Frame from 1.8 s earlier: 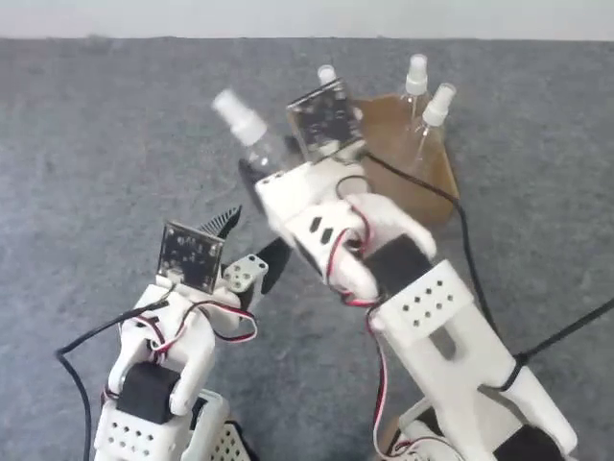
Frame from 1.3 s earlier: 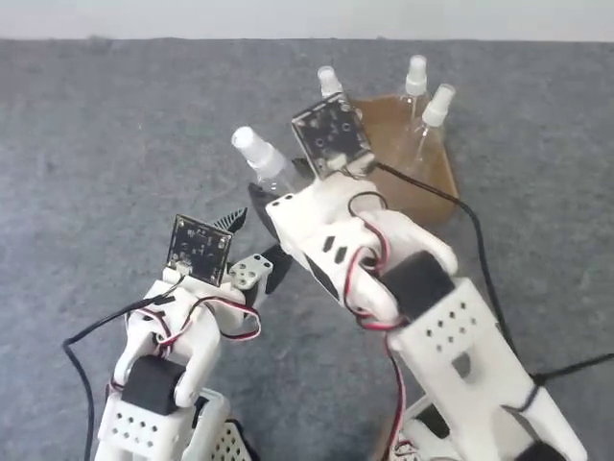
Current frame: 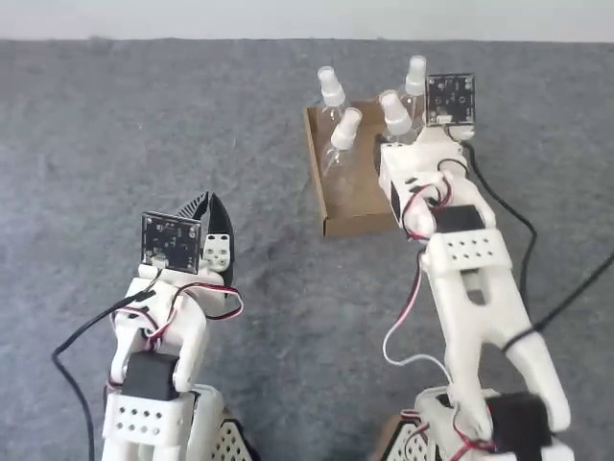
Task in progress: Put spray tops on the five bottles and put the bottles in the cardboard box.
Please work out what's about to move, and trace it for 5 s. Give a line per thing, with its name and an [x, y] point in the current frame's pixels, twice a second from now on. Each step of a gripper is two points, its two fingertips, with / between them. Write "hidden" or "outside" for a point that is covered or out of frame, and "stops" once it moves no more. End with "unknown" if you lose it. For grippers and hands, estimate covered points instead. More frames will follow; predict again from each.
clear spray bottle with white top: [403, 146] [396, 152] [392, 154] [389, 155] [385, 157] [386, 158] [387, 163] [387, 165] stops
left gripper: [208, 191]/[213, 192] [208, 191]/[213, 192] [209, 192]/[214, 193] [209, 193]/[215, 194] [209, 193]/[215, 194] [209, 193]/[215, 194] [209, 193]/[215, 194] [209, 193]/[215, 194] [209, 193]/[215, 194] [182, 196]/[188, 196] [151, 205]/[157, 205]
right gripper: [378, 136]/[418, 136] [373, 143]/[413, 143] [369, 145]/[409, 145] [366, 146]/[406, 146] [362, 147]/[403, 147] [363, 148]/[404, 149] [365, 148]/[410, 150] [368, 142]/[414, 145] [376, 123]/[420, 126] [389, 164]/[423, 163] [402, 237]/[420, 233]

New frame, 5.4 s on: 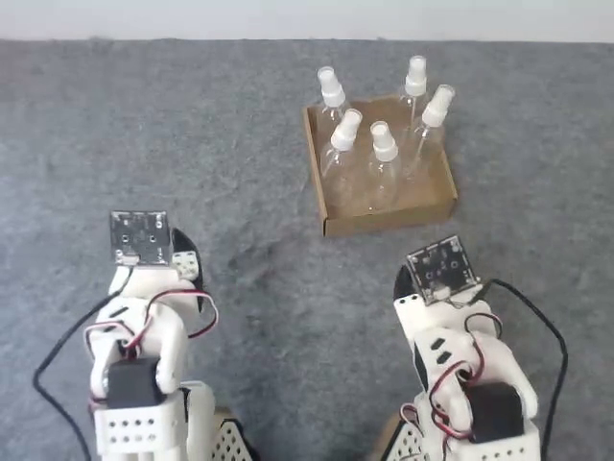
left gripper: [167, 229]/[174, 228] [178, 245]/[185, 245] [186, 283]/[193, 283] [188, 291]/[195, 291] stops
right gripper: [404, 266]/[412, 264] [425, 296]/[432, 295] [421, 309]/[429, 307] stops

